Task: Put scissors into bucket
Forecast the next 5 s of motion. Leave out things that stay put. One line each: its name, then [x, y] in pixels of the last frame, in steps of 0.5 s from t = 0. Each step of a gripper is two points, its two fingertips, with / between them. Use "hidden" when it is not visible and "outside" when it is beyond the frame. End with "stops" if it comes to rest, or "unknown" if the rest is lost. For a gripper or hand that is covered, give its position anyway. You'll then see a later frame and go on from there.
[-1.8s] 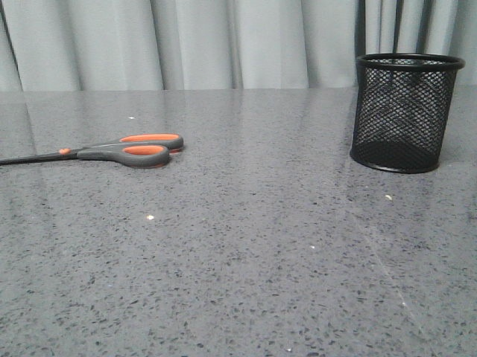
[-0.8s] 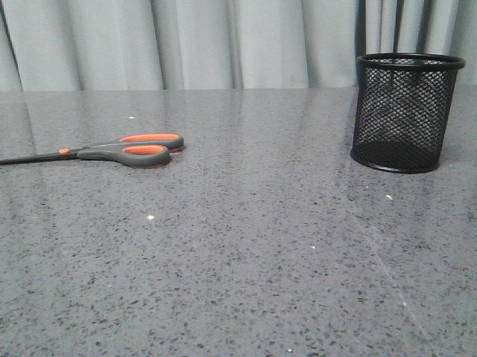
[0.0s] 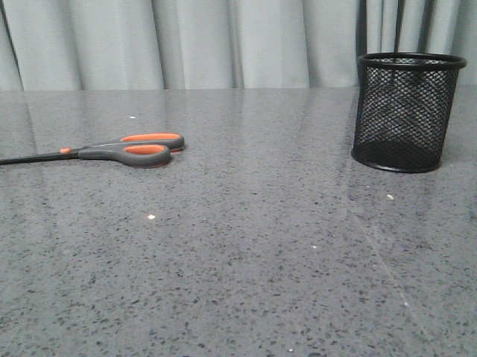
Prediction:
grey and orange scissors: [98, 152] [98, 152] [98, 152] [98, 152] [98, 152] [101, 152] [114, 127] [127, 20] hidden hidden hidden
robot's left gripper: outside outside/[2, 79] [52, 95]/[39, 113] [75, 129]/[62, 145] [87, 135]/[74, 150] [95, 144]/[83, 159] [99, 142]/[94, 149] outside outside outside outside

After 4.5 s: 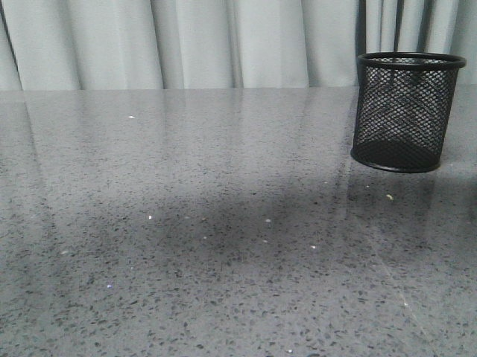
grey and orange scissors: hidden hidden [455, 6] [440, 13] [415, 24] [413, 41] [417, 60] stops
black mesh bucket: [403, 113] [403, 113] [403, 113] [402, 111] [401, 107] [397, 107] [392, 107] stops

